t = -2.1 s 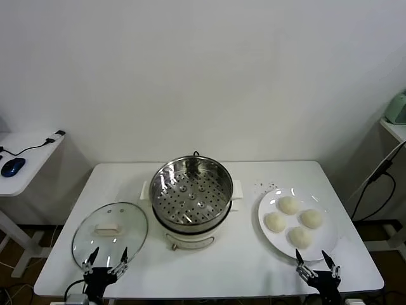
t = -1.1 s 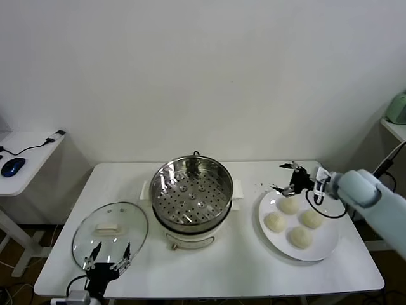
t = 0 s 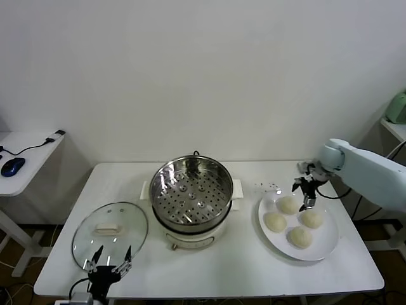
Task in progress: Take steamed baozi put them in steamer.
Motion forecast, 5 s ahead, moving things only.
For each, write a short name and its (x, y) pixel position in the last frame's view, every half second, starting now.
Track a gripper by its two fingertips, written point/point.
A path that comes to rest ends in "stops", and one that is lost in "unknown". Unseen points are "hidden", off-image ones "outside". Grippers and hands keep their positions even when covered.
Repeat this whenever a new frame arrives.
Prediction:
white baozi: (289, 205) (289, 205) (285, 203) (267, 161) (207, 167) (198, 176) (194, 178) stops
robot's left gripper: (103, 246)/(130, 246) (104, 248)/(131, 248) (106, 250)/(133, 250) (110, 248)/(138, 248) (110, 246)/(138, 248) (112, 246)/(139, 248) (111, 245)/(138, 246) (113, 246)/(140, 247) (112, 244)/(139, 246) (109, 248)/(137, 249) (109, 249)/(136, 250)
robot's right gripper: (292, 194)/(298, 213) (289, 197)/(293, 215) (286, 191)/(291, 208) (243, 146)/(255, 163) (193, 169)/(214, 176) (187, 176)/(206, 180) (182, 174)/(203, 180) (204, 153)/(226, 164) (278, 173)/(290, 195) (283, 204)/(289, 226) (277, 211)/(280, 232)

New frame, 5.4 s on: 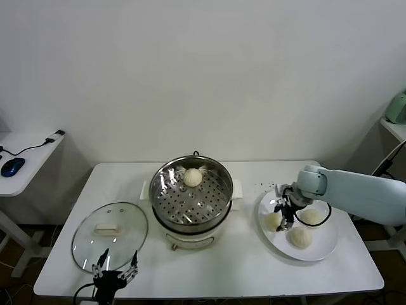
white baozi: (275, 222) (266, 185) (222, 171) (183, 183) (173, 193) stops
white baozi: (300, 237) (300, 237) (300, 237) (300, 237) (300, 237) (300, 237) (300, 237) (300, 237) (300, 237) (299, 235) (298, 217)
robot's left gripper: (109, 249)/(136, 250) (110, 247)/(138, 249) (113, 242)/(141, 244) (113, 242)/(141, 244) (114, 241)/(141, 243) (113, 241)/(140, 243) stops
robot's right gripper: (277, 214)/(279, 231) (272, 174)/(275, 192) (209, 159)/(211, 178) (180, 180)/(181, 198) (173, 183)/(173, 205) (207, 164)/(212, 186) (297, 188)/(306, 212) (310, 220)/(318, 245) (304, 224)/(309, 247) (299, 227)/(304, 246) (293, 200)/(299, 218)

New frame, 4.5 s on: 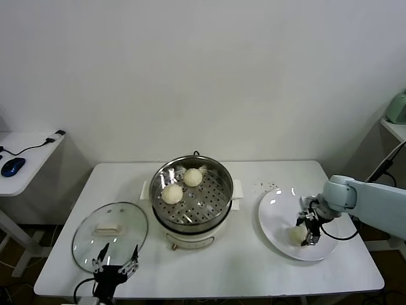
white baozi: (299, 235) (298, 217) (249, 170) (207, 194) (191, 212) stops
white baozi: (311, 219) (311, 219) (311, 219) (311, 219) (311, 219) (311, 219) (311, 219) (311, 219) (311, 219) (308, 211) (303, 201)
robot's right gripper: (299, 227)/(304, 246) (293, 200)/(299, 218) (234, 165)/(251, 181) (193, 194)/(215, 201) (181, 210)/(202, 213) (174, 211)/(200, 215) (203, 179)/(229, 188) (287, 168)/(304, 188) (311, 195)/(321, 217) (312, 208)/(319, 229) (313, 211)/(318, 227)

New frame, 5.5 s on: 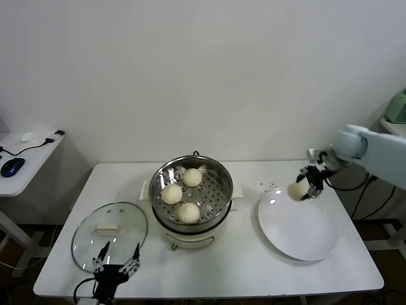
white baozi: (298, 191) (242, 180) (216, 187) (212, 194) stops
robot's left gripper: (110, 242)/(138, 243) (111, 237)/(139, 238) (110, 239)/(138, 240) (111, 238)/(139, 239) (113, 237)/(142, 238) (106, 230)/(135, 229) (97, 221)/(126, 221) (85, 216)/(116, 219) (87, 218)/(107, 229) (92, 223)/(103, 235) (96, 216)/(105, 228)
robot's right gripper: (294, 180)/(299, 197) (235, 160)/(239, 179) (217, 180)/(220, 198) (213, 184)/(217, 204) (210, 168)/(214, 190) (227, 111)/(216, 131) (274, 123)/(254, 136) (311, 192)/(288, 197) (312, 228)/(289, 229) (310, 240)/(286, 240) (310, 244)/(285, 244)

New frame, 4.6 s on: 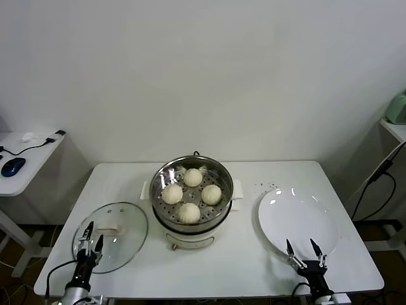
glass lid with white handle: (110, 237) (110, 237) (105, 232) (99, 227) (96, 218) (109, 194) (157, 191) (182, 188) (196, 187) (192, 189) (192, 190)
robot's left gripper: (93, 222)/(103, 234) (96, 214)/(105, 226) (98, 216)/(103, 223) (99, 222)/(99, 223) (79, 203)/(80, 204) (89, 173)/(90, 174) (147, 168)/(148, 170) (178, 163)/(179, 164) (184, 165)/(185, 167) (183, 168)/(184, 170) (183, 169)/(184, 172)

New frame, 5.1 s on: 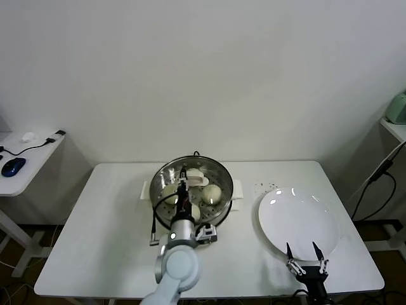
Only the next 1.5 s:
robot's left gripper: (184, 168)/(185, 173) (182, 165)/(187, 181) (155, 164)/(177, 179) (102, 189)/(131, 194)
robot's right gripper: (312, 244)/(286, 245) (308, 244)/(283, 245) (314, 242)/(288, 241) (318, 240)/(292, 239)

